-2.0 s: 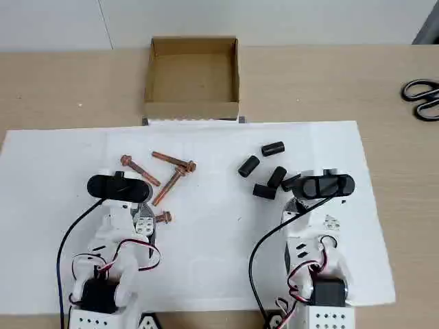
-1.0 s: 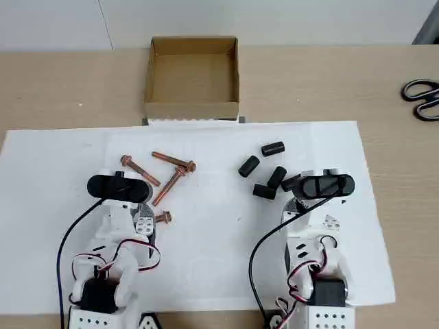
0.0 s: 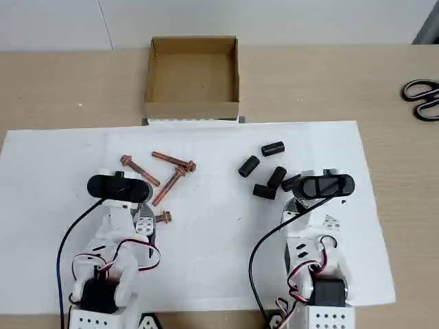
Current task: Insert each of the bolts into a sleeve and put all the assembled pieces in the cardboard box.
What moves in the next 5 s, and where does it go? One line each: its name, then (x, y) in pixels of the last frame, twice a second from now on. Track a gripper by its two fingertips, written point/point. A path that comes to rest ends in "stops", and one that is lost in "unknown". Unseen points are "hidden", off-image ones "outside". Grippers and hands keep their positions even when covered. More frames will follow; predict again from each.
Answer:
left gripper: (136, 193)/(143, 193) (136, 193)/(143, 193) (132, 193)/(141, 193) (119, 175)/(150, 176) (116, 149)/(147, 152) (119, 138)/(135, 140) (122, 149)/(135, 151) (120, 163)/(132, 164) (117, 174)/(129, 175) (121, 186)/(136, 184) (103, 184)/(118, 180)
right gripper: (302, 192)/(295, 193) (302, 192)/(295, 193) (302, 192)/(295, 193) (302, 192)/(295, 193) (302, 192)/(295, 193) (302, 192)/(295, 193) (305, 192)/(297, 193) (297, 178)/(287, 177) (287, 160)/(274, 155) (276, 152)/(255, 139) (260, 161)/(241, 145)

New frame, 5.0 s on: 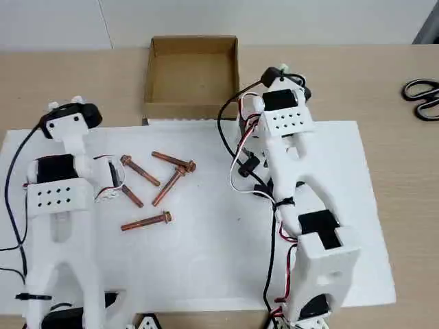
black cylindrical sleeve: (249, 166) (248, 166) (247, 166) (247, 164) (249, 152) (263, 148) (287, 150) (307, 146) (317, 151) (313, 160) (308, 160)
left gripper: (103, 184)/(118, 180) (103, 184)/(118, 180) (103, 184)/(118, 180) (104, 184)/(119, 180) (108, 187)/(122, 183) (103, 179)/(117, 174) (93, 165)/(107, 158) (100, 172)/(114, 158) (110, 182)/(125, 164) (114, 186)/(131, 167) (117, 187)/(132, 171)
right gripper: (260, 161)/(241, 145) (257, 165)/(241, 150) (254, 169)/(240, 156) (252, 171)/(240, 157) (254, 159)/(243, 146) (268, 155)/(258, 143) (292, 156)/(281, 143) (312, 152)/(301, 140) (321, 157)/(311, 145) (318, 165)/(308, 154) (313, 165)/(302, 153)

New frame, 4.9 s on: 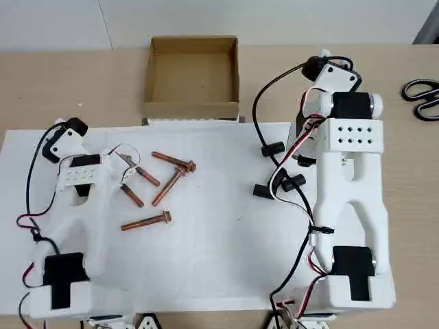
black cylindrical sleeve: (308, 160) (307, 159) (307, 159) (298, 159) hidden (256, 170) (241, 181) hidden hidden hidden hidden
copper-coloured bolt: (126, 189) (128, 187) (135, 175) (138, 163) (133, 142) (135, 144) (153, 160) (172, 166) (187, 170) (197, 174) (198, 174)
left gripper: (117, 188)/(133, 169) (119, 183)/(126, 177) (125, 170)/(133, 164) (129, 156)/(138, 151) (126, 129)/(136, 127) (124, 129)/(138, 125) (137, 145)/(153, 140) (155, 151)/(171, 145) (170, 155)/(186, 149) (181, 159)/(198, 153) (182, 160)/(198, 154)
right gripper: (313, 165)/(303, 154) (312, 164)/(302, 153) (312, 164)/(302, 153) (304, 164)/(293, 153) (283, 160)/(271, 154) (268, 166)/(254, 167) (249, 181)/(234, 187) (231, 193)/(216, 202) (224, 200)/(210, 210) (225, 203)/(211, 214) (224, 204)/(209, 215)

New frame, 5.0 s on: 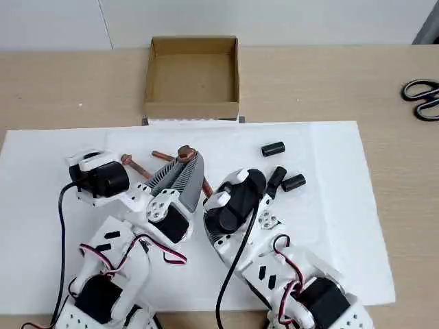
black cylindrical sleeve: hidden hidden hidden hidden hidden hidden hidden (254, 152) (241, 104) (223, 63) hidden
copper-coloured bolt: (198, 174) (206, 179) (215, 197) (217, 204) (218, 207) (218, 209) (219, 210) (254, 151) (241, 102) (223, 61) hidden
left gripper: (182, 160)/(198, 154) (189, 165)/(206, 160) (200, 185)/(215, 183) (202, 193)/(220, 192) (191, 185)/(216, 187) (178, 175)/(210, 180) (142, 172)/(165, 175) (119, 190)/(127, 190) (121, 201)/(129, 200) stops
right gripper: (224, 204)/(209, 215) (228, 200)/(214, 210) (227, 204)/(213, 214) (225, 204)/(211, 215) (225, 204)/(211, 215) (226, 205)/(212, 215) (242, 202)/(227, 210) (260, 170)/(244, 175) (249, 104)/(234, 107) (230, 63)/(217, 66) (224, 61)/(210, 64)

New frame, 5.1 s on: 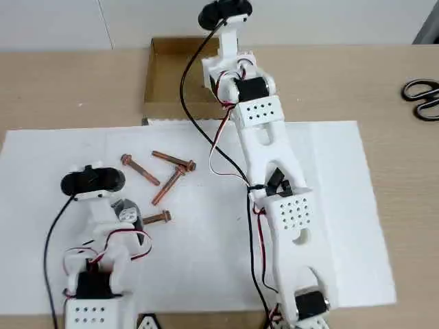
right gripper: (223, 62)/(209, 64) (232, 77)/(215, 77) (237, 89)/(219, 85) (248, 113)/(229, 106) (260, 139)/(242, 130) (264, 143)/(250, 133) (269, 148)/(259, 136) (272, 149)/(265, 137) (272, 137)/(263, 125) (279, 126)/(268, 117) (270, 168)/(257, 163)

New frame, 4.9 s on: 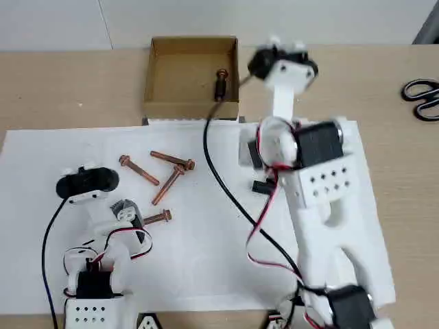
copper-coloured bolt: (139, 171) (139, 171) (139, 171) (139, 171) (139, 171) (139, 171) (139, 171) (139, 171) (139, 170) (137, 129) (136, 88)
left gripper: (121, 202)/(128, 200) (115, 188)/(122, 185) (115, 164)/(123, 159) (128, 157)/(136, 149) (124, 164)/(135, 152) (121, 169)/(136, 153) (117, 175)/(133, 158) (124, 182)/(141, 164) (131, 173)/(139, 165) (129, 129)/(138, 122) (128, 84)/(136, 78)
right gripper: (270, 159)/(257, 154) (271, 203)/(258, 200) (273, 223)/(260, 221) (275, 229)/(262, 225) (280, 228)/(267, 224) (280, 228)/(267, 224) (280, 228)/(267, 224) (280, 228)/(267, 224) (280, 228)/(267, 224) (282, 218)/(265, 218) (284, 207)/(264, 211)

